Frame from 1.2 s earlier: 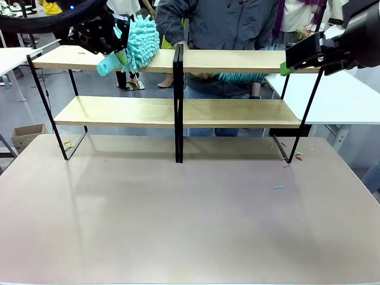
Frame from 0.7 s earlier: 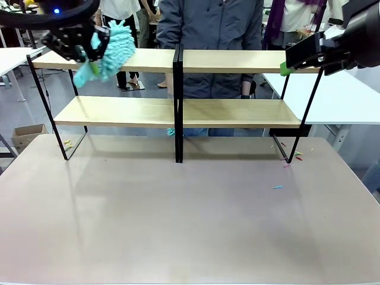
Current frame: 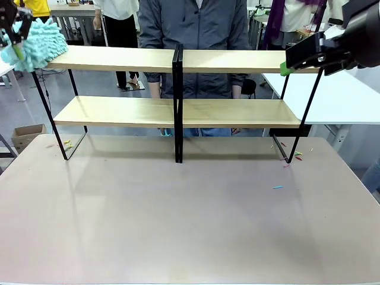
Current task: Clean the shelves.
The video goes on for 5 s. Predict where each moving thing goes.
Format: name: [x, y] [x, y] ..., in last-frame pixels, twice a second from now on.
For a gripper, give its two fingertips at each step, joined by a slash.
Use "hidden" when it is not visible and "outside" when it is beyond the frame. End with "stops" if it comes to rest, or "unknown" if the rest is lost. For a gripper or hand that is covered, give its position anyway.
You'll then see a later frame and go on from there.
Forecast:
turquoise microfiber duster: [34, 46] [38, 32] [38, 20] [31, 13] [22, 12] [18, 11] [25, 18] [74, 124] [88, 165] [95, 166] [103, 163]
robot's left gripper: [20, 61]/[14, 62] [34, 44]/[29, 46] [25, 33]/[21, 36] outside outside outside outside outside [11, 169]/[15, 169] [47, 163]/[49, 162] [65, 164]/[66, 162]
robot's right gripper: [323, 72]/[283, 70] [323, 72]/[283, 70] [323, 72]/[283, 70] [323, 72]/[283, 70] [323, 72]/[283, 70] [323, 72]/[283, 70] [323, 74]/[284, 71] [360, 138]/[341, 118] [367, 181]/[357, 150] [352, 188]/[342, 155] [328, 190]/[319, 158]

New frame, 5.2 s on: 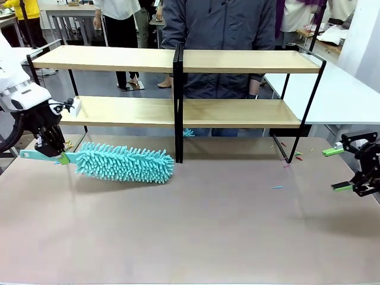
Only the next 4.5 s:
turquoise microfiber duster: [106, 162] [103, 174] [100, 176] [101, 180] [101, 184] stops
robot's left gripper: [65, 164]/[66, 162] [56, 176]/[59, 173] [46, 175]/[60, 162] [40, 168]/[50, 159] [30, 126]/[39, 132] outside/[8, 104] outside/[11, 110] [9, 100]/[21, 131] stops
robot's right gripper: [332, 188]/[323, 156] [332, 188]/[324, 155] [332, 188]/[324, 155] [332, 188]/[324, 155] [352, 147]/[353, 106] [358, 140]/[361, 96] stops

